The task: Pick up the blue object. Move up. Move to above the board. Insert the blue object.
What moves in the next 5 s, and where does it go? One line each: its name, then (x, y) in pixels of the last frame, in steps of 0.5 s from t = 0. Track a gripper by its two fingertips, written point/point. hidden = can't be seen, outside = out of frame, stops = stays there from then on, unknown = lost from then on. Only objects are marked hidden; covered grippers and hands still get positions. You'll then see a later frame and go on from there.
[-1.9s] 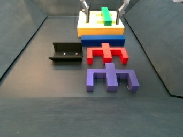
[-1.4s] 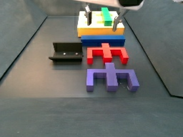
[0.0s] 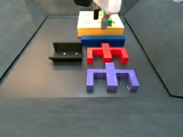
gripper: (95, 19)/(103, 28) (101, 25)/(104, 34) (110, 31)/(113, 40) (112, 34)/(115, 44) (113, 36)/(115, 46) (116, 36)/(118, 46) (116, 38)/(118, 48) (114, 38)/(116, 47) (115, 38)/(117, 48) (115, 40)/(116, 45) (114, 40)/(115, 45)

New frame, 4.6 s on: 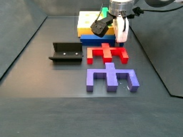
blue rectangular bar: (102, 40) (102, 40) (103, 40) (106, 24) (111, 4) hidden hidden hidden hidden hidden hidden
gripper: (115, 41)/(116, 45) (115, 41)/(116, 45) (116, 40)/(117, 45) (118, 33)/(119, 37) (122, 7)/(124, 10) outside outside outside outside stops

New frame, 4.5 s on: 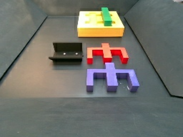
blue rectangular bar: hidden hidden hidden hidden (94, 2) (94, 9) (94, 13) (93, 15) (93, 17) stops
gripper: outside outside outside outside outside (90, 5)/(97, 5) (90, 12)/(96, 12) stops

